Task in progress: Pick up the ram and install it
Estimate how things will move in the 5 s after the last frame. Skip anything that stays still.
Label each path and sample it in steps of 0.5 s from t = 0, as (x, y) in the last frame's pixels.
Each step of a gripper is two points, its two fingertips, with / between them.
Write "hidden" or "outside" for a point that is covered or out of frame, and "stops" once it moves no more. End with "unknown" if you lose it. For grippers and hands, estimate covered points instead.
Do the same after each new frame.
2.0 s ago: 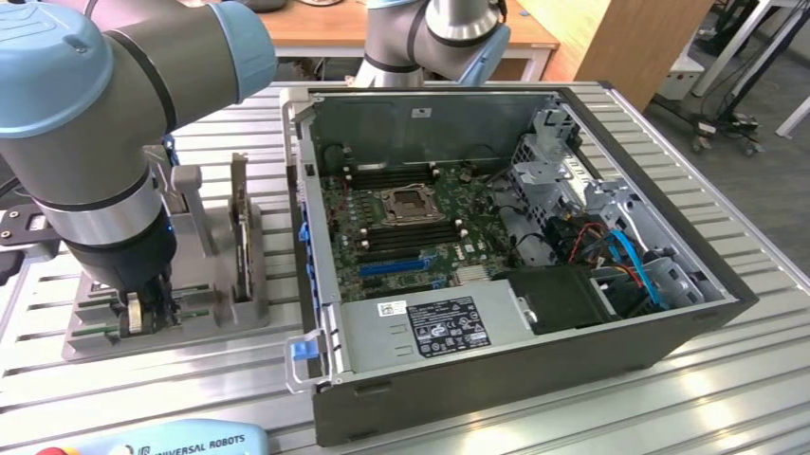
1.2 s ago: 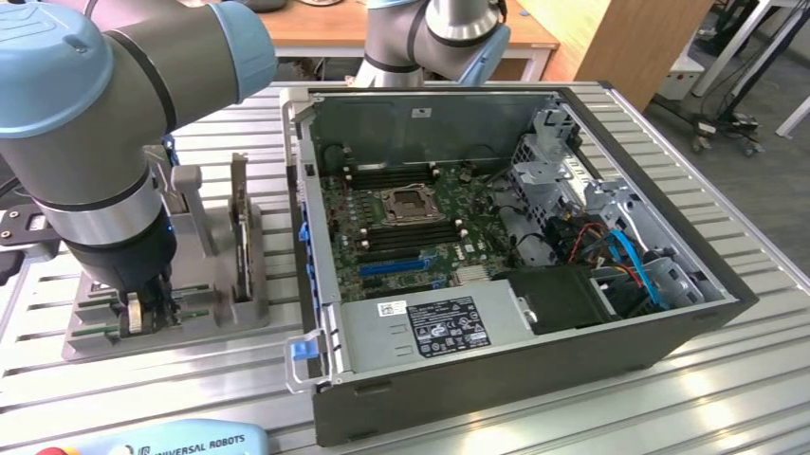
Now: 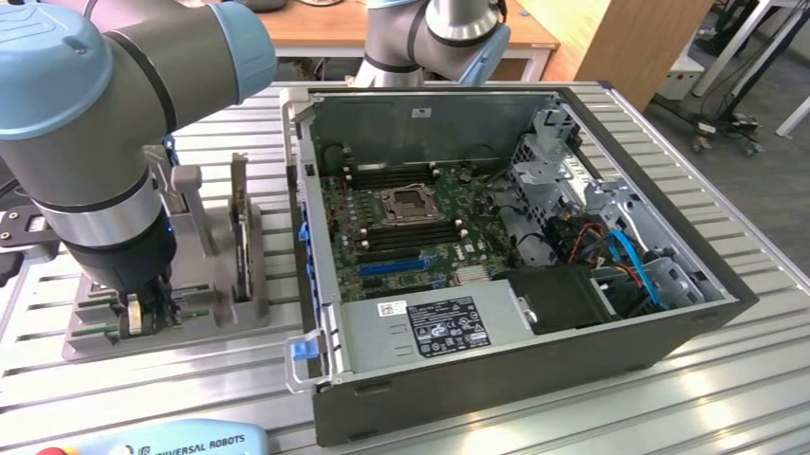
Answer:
green RAM stick: (140, 326) (140, 326) (140, 326) (140, 326) (140, 326) (140, 325) (139, 324) (138, 321) (136, 317) (133, 312) (129, 306)
gripper: (165, 315)/(164, 324) (165, 315)/(164, 324) (164, 318)/(164, 321) (164, 319)/(164, 320) (164, 319)/(164, 320) (164, 318)/(164, 319) (162, 316)/(162, 317) (161, 312)/(160, 314) (158, 308)/(158, 309) (155, 303)/(155, 304) (152, 297)/(152, 298)

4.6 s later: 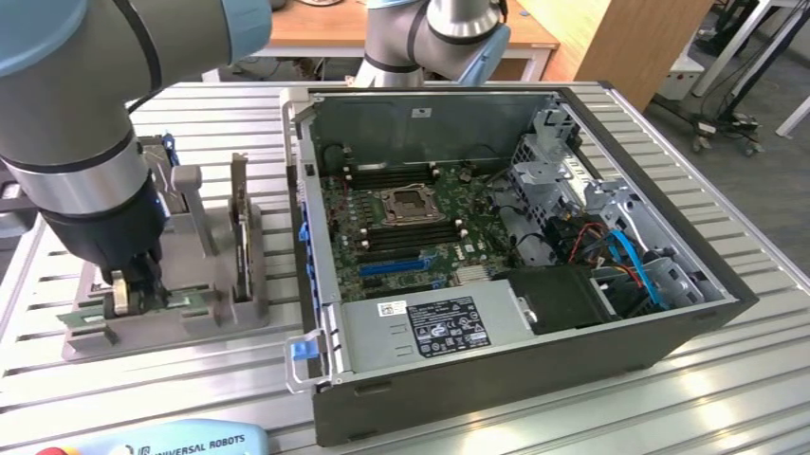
green RAM stick: (133, 311) (128, 305) (123, 297) (117, 289) (112, 281) (106, 273) (100, 264) (93, 254) (86, 245) (80, 235) (73, 225)
gripper: (155, 302)/(155, 303) (151, 296)/(151, 297) (147, 288)/(147, 289) (143, 280)/(143, 282) (139, 273)/(139, 274) (135, 264)/(135, 265) (130, 254)/(130, 255) (126, 244)/(125, 246) (121, 235)/(121, 236) (116, 226)/(116, 227) (110, 214)/(110, 215)

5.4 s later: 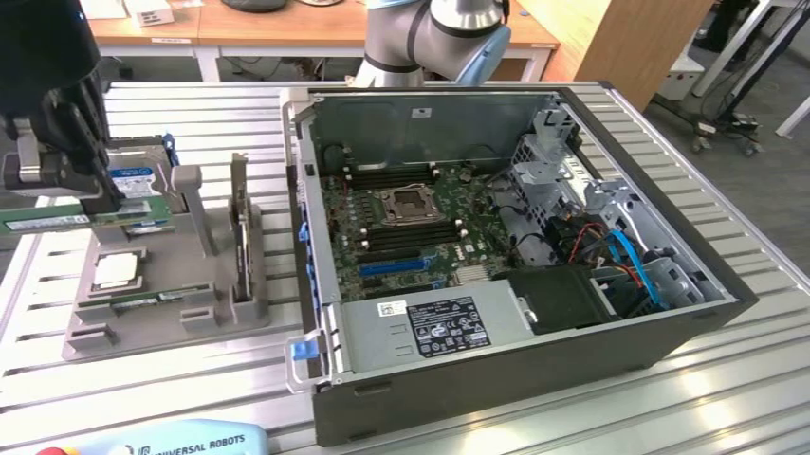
green RAM stick: (67, 217) (62, 209) (58, 203) (59, 202) (65, 200) (91, 198) (117, 196) (144, 194) (171, 192) (198, 190) (226, 188)
gripper: (106, 205)/(106, 207) (101, 196)/(101, 197) (98, 189)/(97, 190) (98, 188)/(97, 190) (103, 188)/(103, 189) (123, 187)/(123, 188) (153, 185)/(153, 186) (183, 184)/(183, 185) (209, 182)/(209, 183) (233, 180)/(233, 181) (258, 179)/(258, 180)

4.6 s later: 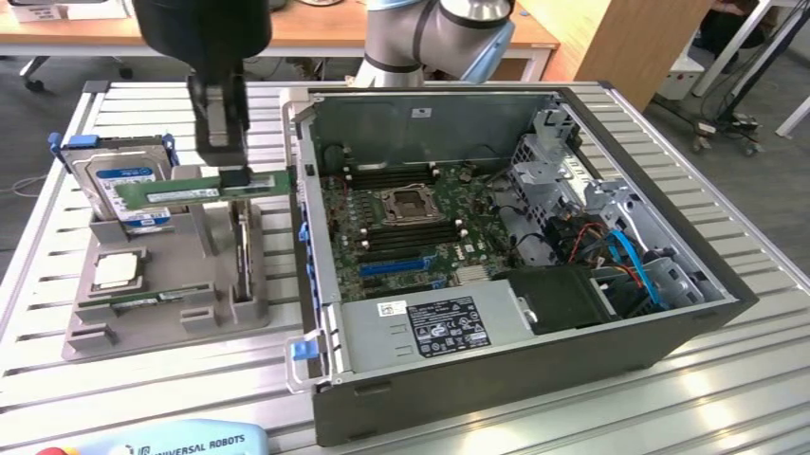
green RAM stick: (204, 190) (231, 188) (258, 186) (285, 184) (311, 182) (336, 180) (360, 179) (384, 177) (408, 175) (430, 174) (448, 172)
gripper: (237, 180)/(237, 181) (263, 178)/(263, 180) (290, 177)/(290, 178) (316, 175)/(316, 176) (342, 173)/(342, 174) (366, 172)/(366, 173) (390, 170)/(390, 171) (413, 168)/(413, 170) (435, 167)/(436, 168) (457, 166)/(457, 166) (475, 164)/(476, 165)

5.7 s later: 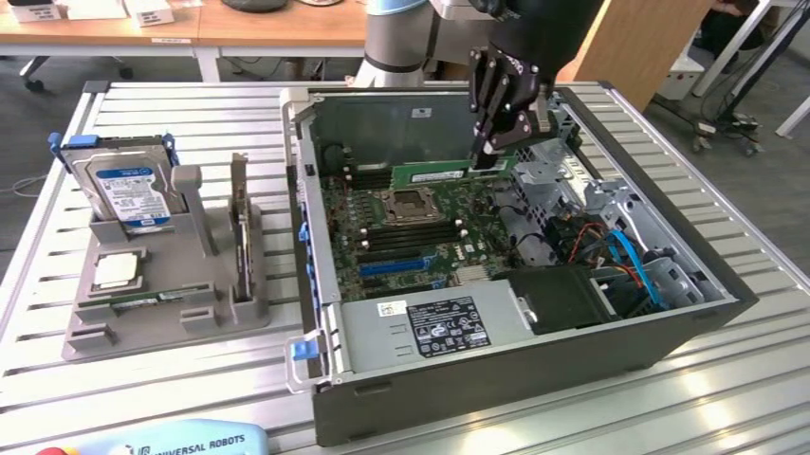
green RAM stick: (454, 172) (452, 168) (451, 165) (449, 161) (447, 158) (444, 152) (440, 146) (437, 140) (436, 138) (435, 141) (433, 148)
gripper: (479, 164)/(480, 165) (479, 164)/(480, 165) (479, 164)/(480, 165) (476, 159)/(476, 159) (471, 151)/(471, 152) (467, 144)/(467, 145) (463, 139)/(464, 140) (460, 133)/(460, 134) (459, 131)/(459, 132) (458, 134)/(459, 135) (456, 140)/(457, 141)

